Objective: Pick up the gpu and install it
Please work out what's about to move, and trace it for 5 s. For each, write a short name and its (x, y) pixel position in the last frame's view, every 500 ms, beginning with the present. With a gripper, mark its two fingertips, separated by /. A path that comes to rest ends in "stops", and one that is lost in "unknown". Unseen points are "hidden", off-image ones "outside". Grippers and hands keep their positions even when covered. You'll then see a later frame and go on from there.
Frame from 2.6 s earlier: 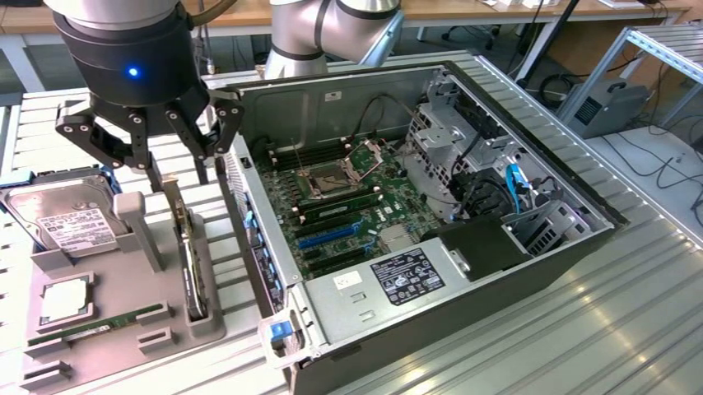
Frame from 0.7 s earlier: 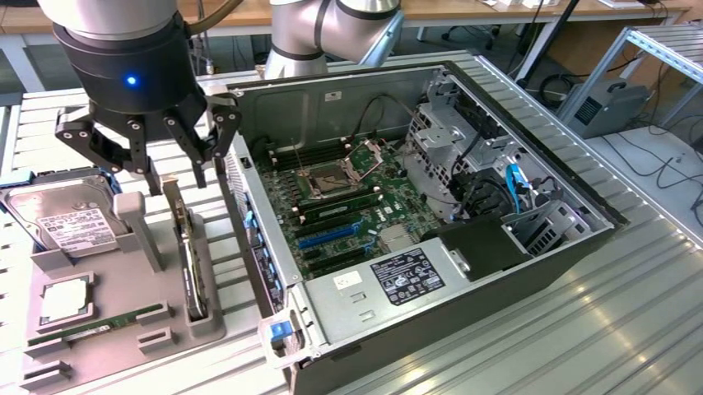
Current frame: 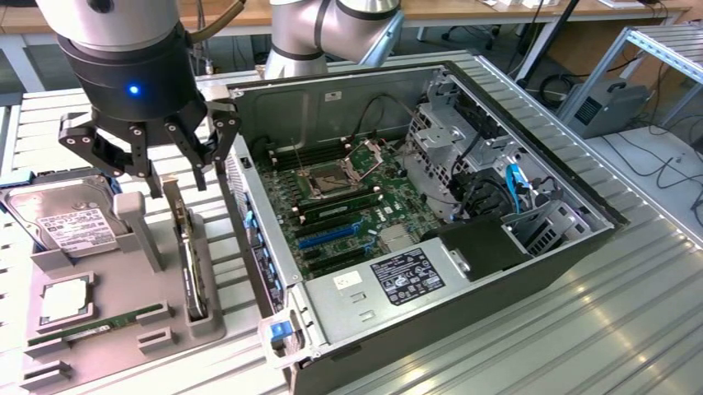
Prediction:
gripper: (200, 184)/(160, 191) (200, 185)/(160, 191) (200, 185)/(161, 192) (201, 187)/(161, 194) (201, 188)/(162, 194) (201, 191)/(163, 198) (201, 193)/(163, 199) (202, 198)/(165, 204) stops

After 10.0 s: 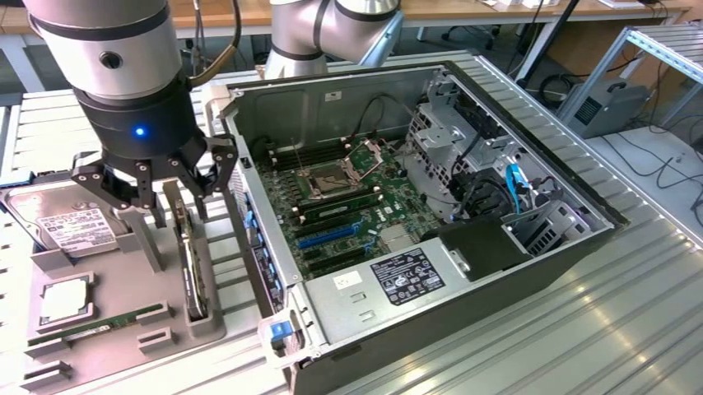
gripper: (202, 213)/(164, 221) (203, 218)/(166, 226) (204, 220)/(167, 227) (204, 220)/(167, 228) (204, 221)/(168, 229) (204, 222)/(168, 230) (205, 224)/(169, 231) (204, 225)/(168, 233) stops

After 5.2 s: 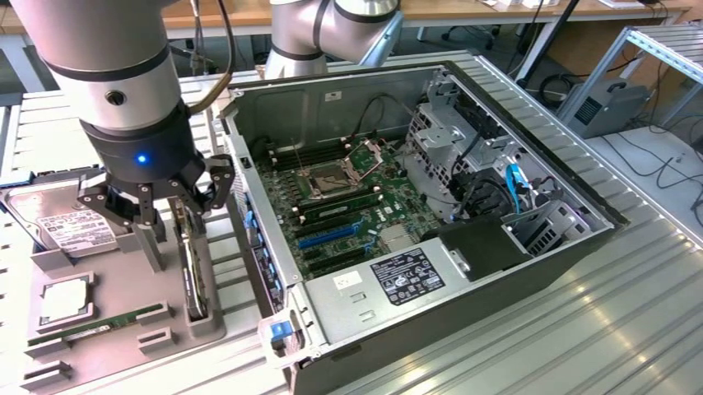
gripper: (201, 228)/(165, 236) (201, 229)/(165, 236) (201, 229)/(165, 237) (201, 230)/(166, 238) (201, 230)/(166, 238) (202, 231)/(166, 239) (199, 233)/(164, 242) (200, 238)/(166, 247) stops

